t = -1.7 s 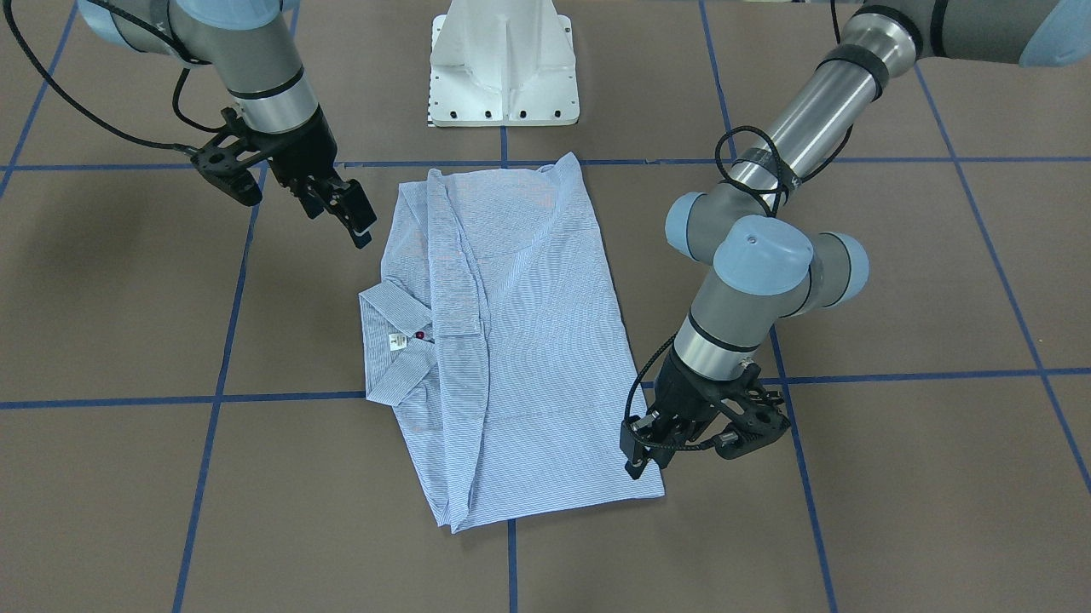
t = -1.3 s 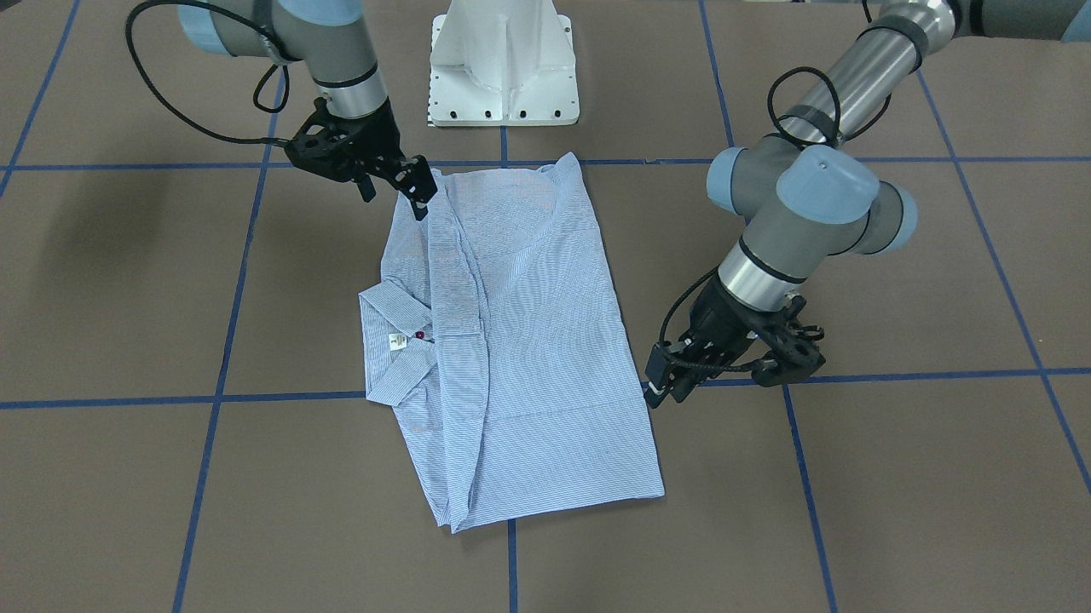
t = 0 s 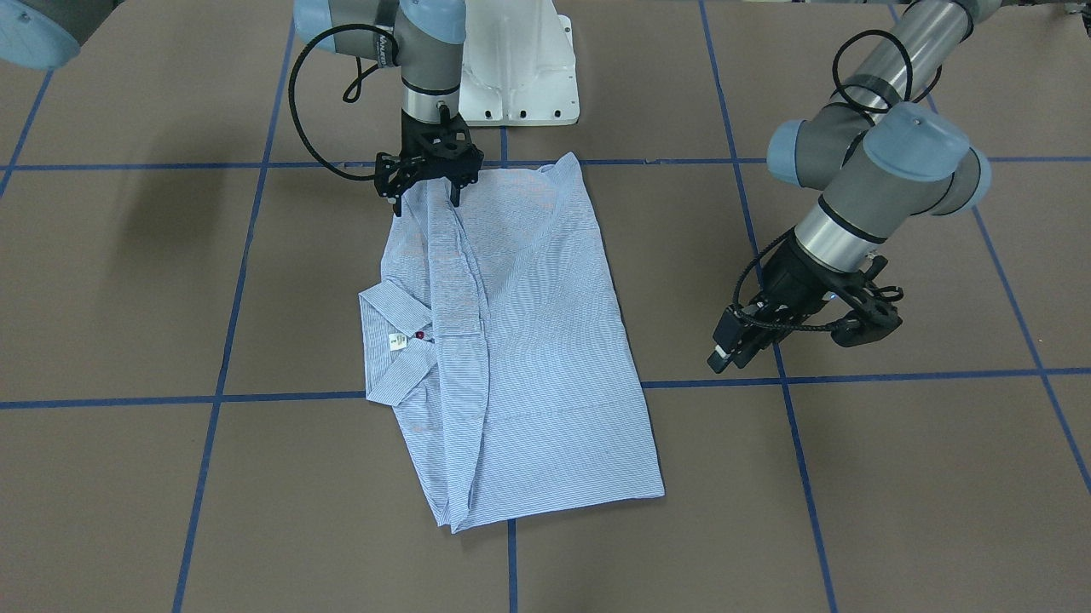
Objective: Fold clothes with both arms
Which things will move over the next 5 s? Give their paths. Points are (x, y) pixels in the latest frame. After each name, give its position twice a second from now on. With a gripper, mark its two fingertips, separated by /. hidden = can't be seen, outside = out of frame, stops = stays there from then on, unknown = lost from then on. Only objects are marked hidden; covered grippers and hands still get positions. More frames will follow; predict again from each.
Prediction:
robot's right gripper: (452, 206)/(400, 214) (452, 205)/(401, 214) (441, 214)/(389, 222) (410, 219)/(355, 227) (391, 217)/(334, 223) (362, 210)/(304, 215) (397, 205)/(339, 199) (429, 203)/(388, 184) (422, 210)/(393, 184) stops

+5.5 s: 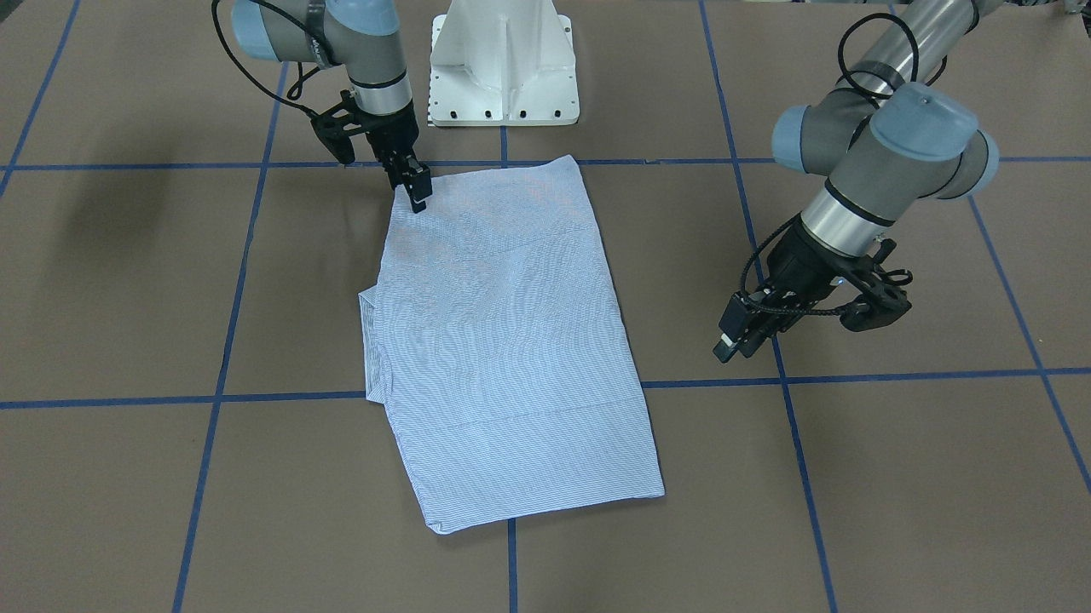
light blue striped shirt: (506, 349) (506, 348) (504, 344) (502, 340) (498, 336) (498, 335) (497, 335) (497, 333) (491, 311) (483, 272) (486, 300)
robot's left gripper: (741, 354)/(719, 359) (741, 354)/(719, 358) (736, 348)/(716, 353) (659, 272)/(642, 276) (594, 188)/(578, 195) (579, 159)/(564, 166) (574, 154)/(561, 160) (565, 157)/(565, 158) (566, 136)/(566, 136) (562, 92)/(562, 92) (576, 127)/(576, 127)
robot's right gripper: (420, 211)/(398, 189) (413, 206)/(409, 201) (415, 195)/(414, 194) (409, 187)/(408, 186) (409, 183)/(408, 182) (410, 181)/(409, 180) (411, 179)/(410, 178) (411, 178)/(410, 177) (416, 163)/(415, 162) (395, 114)/(394, 113) (372, 164)/(372, 162)

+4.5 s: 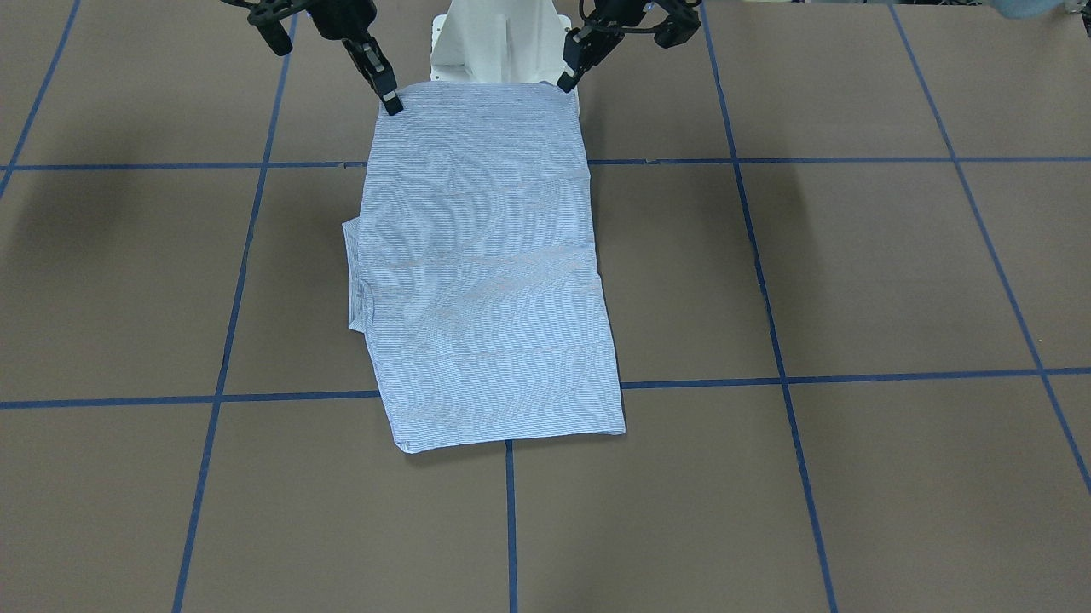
light blue striped shirt: (482, 271) (485, 299) (488, 327) (494, 342) (501, 351) (508, 361) stops
robot's left gripper: (562, 93)/(562, 93) (575, 122)/(575, 122) (604, 219)/(604, 219) (612, 315)/(612, 315) (624, 385)/(624, 385) (688, 440)/(664, 455) (762, 434)/(713, 450) (902, 405)/(840, 396) (1078, 355)/(1008, 334) outside/(1073, 277) outside/(1089, 255)
robot's right gripper: (396, 114)/(396, 113) (372, 159)/(372, 158) (389, 244)/(388, 242) (398, 308)/(397, 307) (422, 397)/(413, 382) (387, 480)/(350, 433) (285, 493)/(240, 451) (85, 484)/(21, 464) outside outside outside

